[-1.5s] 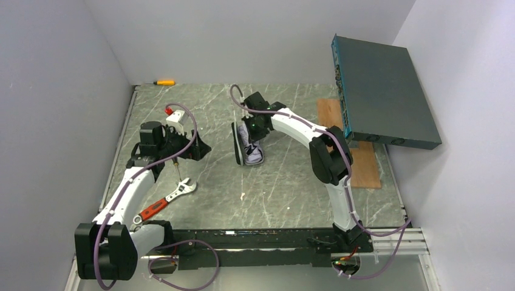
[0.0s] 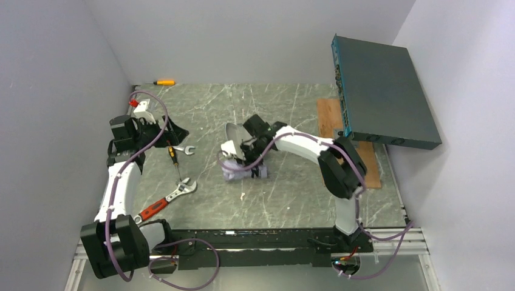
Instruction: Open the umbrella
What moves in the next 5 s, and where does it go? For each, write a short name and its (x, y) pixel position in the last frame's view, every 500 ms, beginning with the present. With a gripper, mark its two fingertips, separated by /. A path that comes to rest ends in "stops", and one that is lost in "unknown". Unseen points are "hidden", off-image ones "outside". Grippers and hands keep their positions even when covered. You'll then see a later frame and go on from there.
lavender folding umbrella: (245, 170) (239, 165) (233, 161) (228, 157) (230, 160) (227, 151) (227, 147) (230, 150) (226, 157) (222, 163) (225, 158)
grey clamshell umbrella case: (243, 140) (244, 126) (245, 112) (245, 98) stops
robot's left gripper: (170, 132)/(187, 132) (167, 133)/(185, 136) (186, 138)/(200, 159) (211, 146)/(212, 171) (217, 147)/(216, 163) (210, 156)/(211, 161) (217, 155)/(218, 161) (221, 157)/(221, 162) (222, 138)/(226, 161) (233, 145)/(239, 165) (235, 146)/(235, 146)
robot's right gripper: (245, 169)/(245, 168) (243, 135)/(243, 134) (233, 144)/(233, 143) (227, 153)/(227, 152) (227, 153)/(227, 153) (239, 131)/(242, 121) (250, 147)/(248, 129) (246, 146)/(244, 133) (245, 142)/(244, 139) (245, 140)/(244, 136) (242, 127)/(247, 107)

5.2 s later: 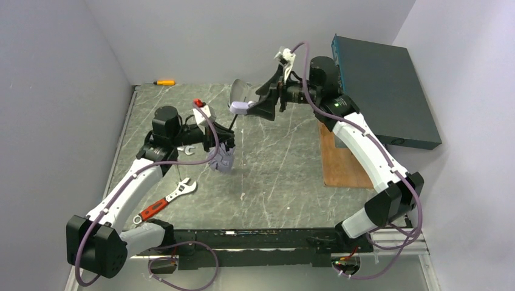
lavender folding umbrella: (225, 148) (230, 144) (233, 142) (235, 137) (233, 136) (233, 135) (233, 131) (242, 132) (239, 131) (240, 137) (241, 129)
robot's left gripper: (234, 135)/(234, 135) (239, 129)/(239, 129) (239, 129)/(239, 129) (226, 131)/(233, 154) (231, 132)/(236, 147) (233, 140)/(234, 144) (231, 137)/(234, 143) (243, 128)/(245, 134) (242, 121)/(244, 127) (239, 149)/(242, 154) (239, 142)/(241, 148)
robot's right gripper: (247, 110)/(255, 93) (230, 112)/(233, 91) (228, 100)/(230, 94) (228, 94)/(230, 89) (228, 85)/(231, 79) (229, 82)/(232, 78) (236, 63)/(239, 60) (233, 89)/(235, 84) (231, 103)/(233, 99) (243, 38)/(245, 34) (253, 43)/(262, 26)

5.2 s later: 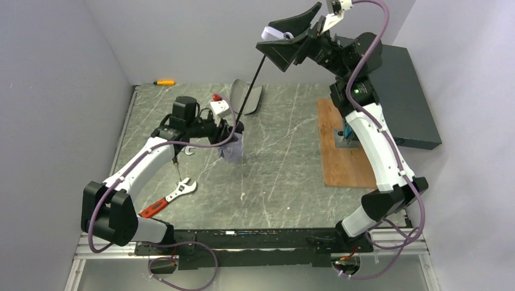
lavender folding umbrella: (241, 123) (214, 98) (211, 90) (214, 94) (209, 109) (212, 122) (218, 121) (220, 118) (219, 114) (219, 100) (228, 89)
robot's left gripper: (234, 133)/(237, 138) (215, 100)/(219, 104) (215, 94)/(217, 95) (204, 90)/(209, 95) (193, 102)/(195, 109) (213, 111)/(211, 115) (218, 109)/(216, 113) (219, 106)/(216, 109) (219, 101)/(216, 105) (210, 97)/(209, 110) (198, 99)/(207, 114)
robot's right gripper: (258, 43)/(269, 23) (270, 66)/(289, 47) (254, 111)/(265, 92) (261, 103)/(274, 84) (278, 89)/(292, 84) (239, 103)/(247, 97) (225, 121)/(230, 114) (220, 125)/(223, 122) (216, 124)/(218, 122) (223, 107)/(223, 107) (228, 98)/(228, 98)

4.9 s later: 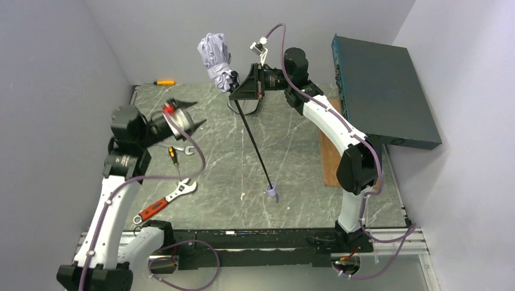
lavender folding umbrella: (229, 88) (222, 96) (219, 96) (220, 98) (219, 99) (219, 105) (220, 111) (218, 118) (209, 126) (199, 134) (191, 128)
robot's left gripper: (198, 104)/(207, 120) (202, 94)/(206, 99) (202, 95)/(205, 97) (202, 95)/(203, 96) (204, 95)/(204, 95) (191, 76)/(199, 83) (179, 90)/(195, 110) (202, 111)/(200, 132) (213, 110)/(205, 123) (203, 112)/(203, 112) (176, 101)/(176, 101)
robot's right gripper: (229, 97)/(229, 97) (226, 111)/(226, 111) (225, 112)/(225, 112) (223, 116)/(223, 116) (223, 113)/(223, 112) (229, 118)/(229, 117) (233, 118)/(233, 117) (230, 132)/(230, 132) (227, 138)/(228, 137) (224, 123)/(227, 118) (270, 44)/(281, 36)

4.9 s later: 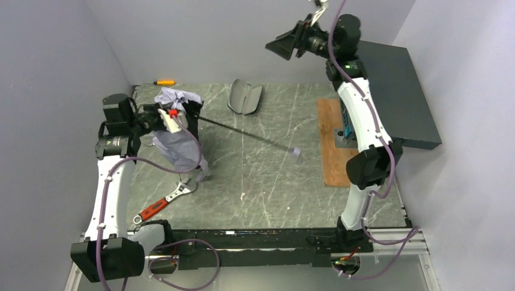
lavender folding umbrella: (190, 133) (195, 114) (198, 105) (189, 112) (194, 122) (218, 140) (185, 127) (219, 118) (237, 136) (233, 143) (233, 148)
black and yellow screwdriver: (175, 162) (175, 162) (175, 162) (172, 164) hidden (155, 177) hidden (155, 177) stops
robot's left gripper: (176, 105)/(176, 105) (167, 85)/(167, 85) (166, 81)/(166, 81) (173, 84)/(173, 84) (181, 83)/(181, 83) (208, 112)/(208, 112) (198, 144)/(200, 154) (193, 139)/(204, 168) (171, 64)/(188, 81) (210, 59)/(216, 77) (229, 70)/(229, 73)
robot's right gripper: (265, 45)/(274, 39) (270, 79)/(284, 67) (256, 43)/(276, 24) (240, 59)/(256, 48) (237, 85)/(249, 94) (213, 107)/(218, 117) (208, 72)/(211, 76) (221, 56)/(225, 55) (218, 103)/(221, 93) (212, 130)/(211, 119) (211, 136)/(209, 124)

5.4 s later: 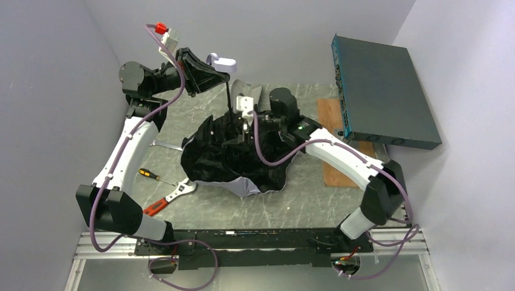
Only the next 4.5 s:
lavender folding umbrella: (237, 150) (240, 147) (240, 117) (235, 107) (235, 129) (235, 130) (235, 127) (240, 136) (244, 144) (238, 151)
robot's left gripper: (229, 76)/(229, 77) (228, 75)/(228, 75) (155, 49)/(173, 63) (147, 79)/(168, 87) (201, 120)/(208, 133) (206, 121)/(210, 127) (188, 125)/(191, 129) (215, 134)/(218, 143) (233, 148)/(234, 153) (214, 163)/(214, 166)
robot's right gripper: (224, 143)/(224, 115) (222, 121)/(224, 112) (233, 67)/(233, 66) (227, 53)/(228, 53) (208, 87)/(209, 86) (213, 82)/(214, 81) (226, 84)/(227, 83) (232, 106)/(233, 105) (231, 106)/(232, 105) (232, 93)/(233, 92)

